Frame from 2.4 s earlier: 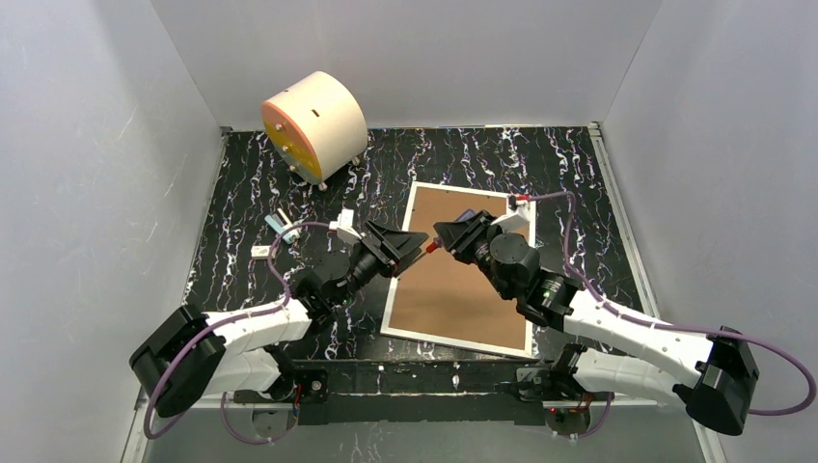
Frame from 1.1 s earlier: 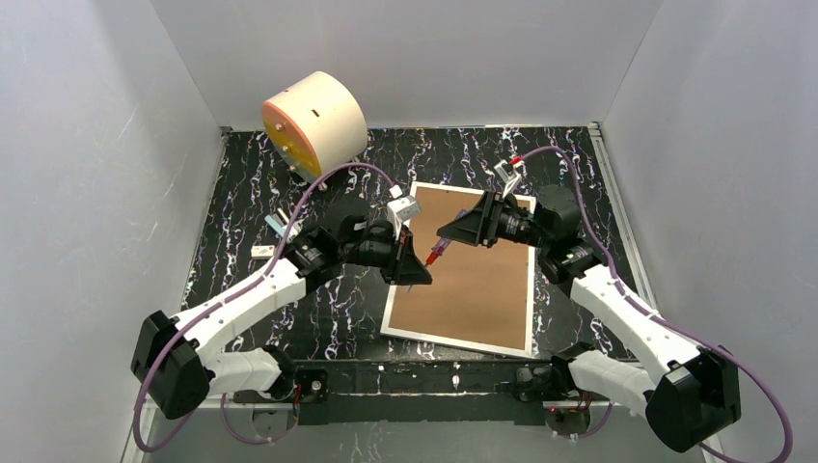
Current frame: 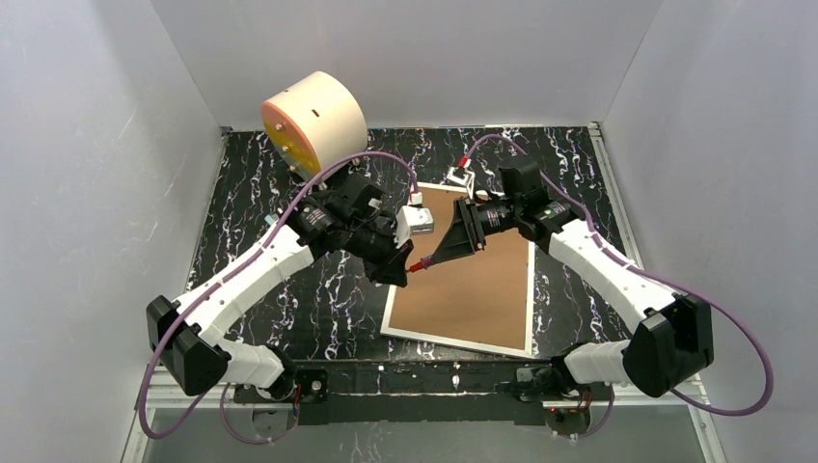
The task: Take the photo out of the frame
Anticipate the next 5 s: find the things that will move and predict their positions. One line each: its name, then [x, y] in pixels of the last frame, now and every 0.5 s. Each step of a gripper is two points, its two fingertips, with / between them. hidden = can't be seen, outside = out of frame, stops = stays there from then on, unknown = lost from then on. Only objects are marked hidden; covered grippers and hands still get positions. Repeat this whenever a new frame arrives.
red and blue screwdriver: [426, 262] [426, 262] [438, 265] [443, 270] [442, 277] [439, 279] [437, 277] [435, 275] [434, 272] [428, 266] [414, 255]
robot's left gripper: [407, 282]/[407, 284] [405, 283]/[406, 286] [358, 249]/[388, 266] [359, 285]/[387, 287] [368, 292]/[392, 294] [372, 299]/[394, 302] [381, 298]/[394, 300] stops
robot's right gripper: [430, 258]/[432, 257] [428, 263]/[428, 262] [441, 258]/[445, 258] [446, 271]/[451, 271] [443, 275]/[447, 274] [442, 278]/[446, 277] [442, 277]/[446, 276] [440, 276]/[444, 276] [439, 276]/[442, 275] [433, 265]/[437, 264] [412, 247]/[417, 246]

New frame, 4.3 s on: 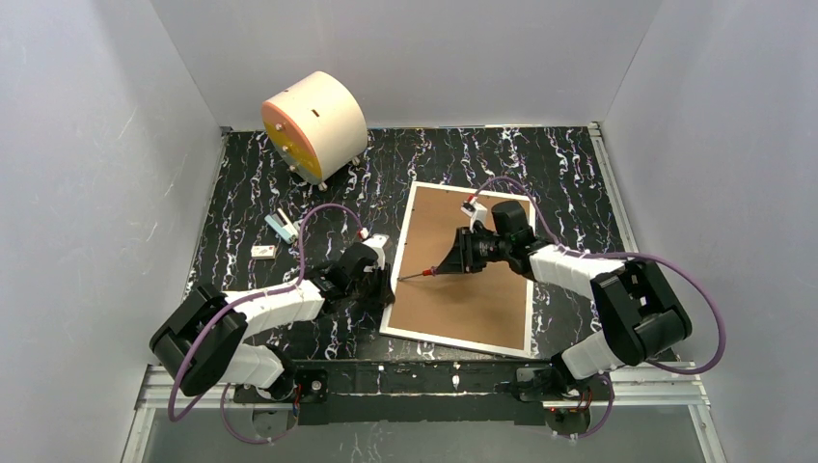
red and blue screwdriver: [433, 270] [419, 258] [410, 251] [420, 252] [431, 255] [444, 261] [453, 268] [452, 276] [450, 285] [447, 266] [444, 240]
robot's right gripper: [436, 269]/[440, 269] [417, 249]/[422, 248] [399, 244]/[405, 241] [400, 245]/[406, 243] [433, 235]/[439, 234] [446, 239]/[452, 238] [448, 264]/[453, 261] [444, 285]/[449, 280] [446, 291]/[451, 287] [460, 251]/[466, 250] [444, 236]/[449, 236]

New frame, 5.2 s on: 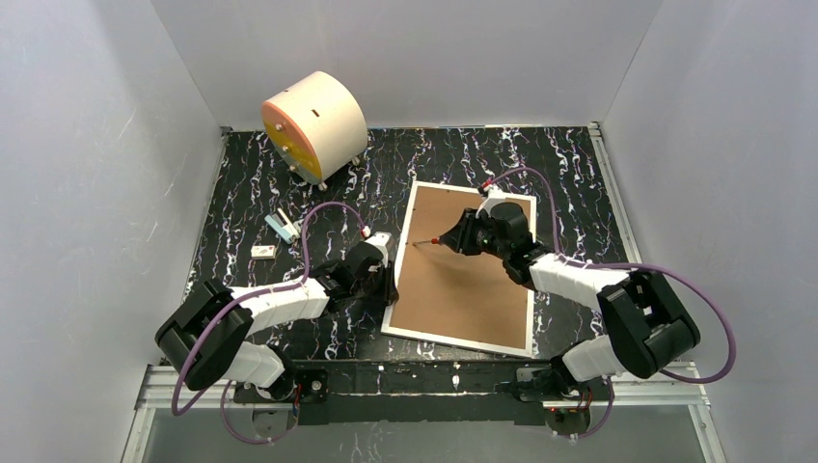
red and blue screwdriver: [441, 240] [438, 241] [438, 239] [436, 236] [432, 233] [422, 227] [413, 221] [418, 227] [423, 232] stops
robot's left gripper: [390, 294]/[397, 296] [390, 294]/[397, 295] [390, 294]/[396, 295] [391, 294]/[397, 295] [392, 294]/[398, 296] [393, 294]/[398, 296] [392, 294]/[398, 295] [389, 295]/[395, 295] [378, 293]/[398, 296] [373, 270]/[392, 269] [383, 267]/[390, 266]
robot's right gripper: [442, 237]/[447, 236] [440, 236]/[445, 236] [440, 236]/[445, 236] [438, 235]/[442, 234] [432, 231]/[436, 230] [415, 217]/[420, 214] [407, 214]/[412, 211] [395, 217]/[401, 213] [424, 227]/[429, 226] stops

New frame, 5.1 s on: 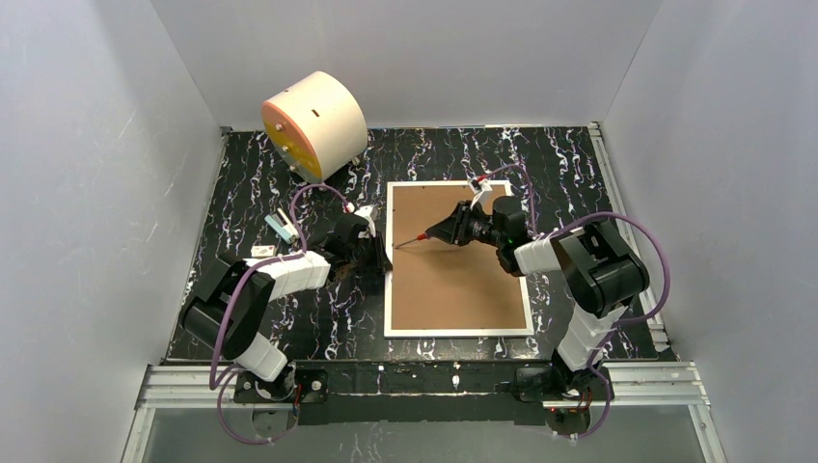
white picture frame with brown backing: [454, 256] [453, 256] [452, 256] [452, 257] [451, 263] [451, 272] stops
red and blue screwdriver: [427, 234] [424, 231] [411, 223] [395, 221] [411, 227] [437, 232] [439, 259] [444, 274] [444, 277] [451, 258] [443, 228]
robot's left gripper: [384, 267]/[390, 266] [385, 267]/[390, 266] [384, 266]/[390, 266] [384, 266]/[389, 266] [382, 276]/[387, 277] [384, 290]/[389, 291] [383, 289]/[388, 290] [383, 289]/[387, 289] [383, 289]/[387, 289] [378, 290]/[390, 291] [369, 281]/[385, 279]
robot's right gripper: [428, 230]/[432, 229] [426, 228]/[430, 227] [404, 213]/[408, 211] [382, 210]/[388, 207] [412, 217]/[417, 215] [436, 218]/[440, 217] [433, 254]/[437, 250] [438, 270]/[443, 266] [439, 275]/[445, 271] [442, 267]/[448, 264] [442, 220]/[447, 219]

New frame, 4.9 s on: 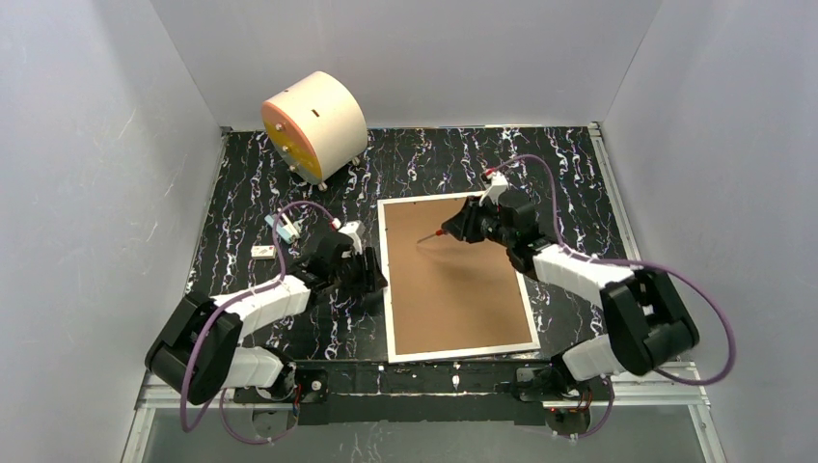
red and blue screwdriver: [445, 230] [429, 214] [423, 216] [419, 217] [418, 216] [417, 216] [402, 208] [402, 204] [424, 199] [502, 196] [530, 191]
robot's left gripper: [370, 283]/[386, 282] [370, 254]/[386, 250] [375, 251]/[385, 247] [376, 250]/[385, 247] [380, 248]/[385, 247] [380, 248]/[385, 247] [380, 248]/[385, 247] [380, 248]/[385, 247] [377, 252]/[382, 251] [370, 264]/[379, 262] [370, 266]/[383, 263]
robot's right gripper: [444, 223]/[449, 223] [428, 207]/[432, 206] [422, 210]/[425, 209] [420, 212]/[423, 211] [418, 212]/[421, 211] [417, 211]/[419, 210] [402, 201]/[406, 199] [379, 196]/[385, 193] [417, 185]/[423, 184] [515, 189]/[521, 191] [534, 177]/[541, 180]

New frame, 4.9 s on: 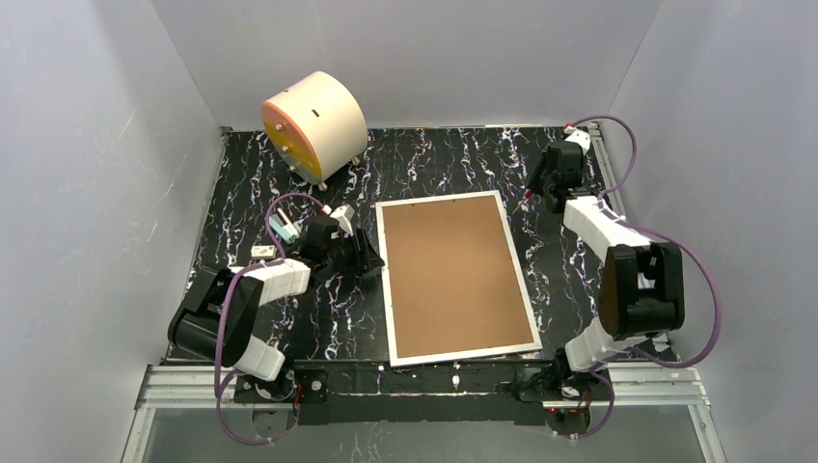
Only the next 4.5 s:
red and blue screwdriver: [530, 192] [521, 188] [489, 181] [448, 171] [425, 175] [405, 191] [427, 188] [440, 208] [433, 237] [417, 253]
robot's left gripper: [370, 266]/[383, 263] [371, 266]/[385, 263] [371, 274]/[385, 270] [390, 306]/[404, 301] [411, 323]/[425, 319] [433, 333]/[447, 331] [422, 325]/[441, 327] [410, 303]/[434, 311] [358, 267]/[385, 263] [357, 284]/[381, 276]
robot's right gripper: [534, 178]/[540, 181] [524, 176]/[530, 179] [488, 167]/[494, 169] [442, 165]/[448, 166] [418, 172]/[424, 172] [399, 189]/[405, 187] [424, 181]/[430, 181] [443, 199]/[448, 199] [430, 238]/[435, 237] [413, 246]/[418, 244]

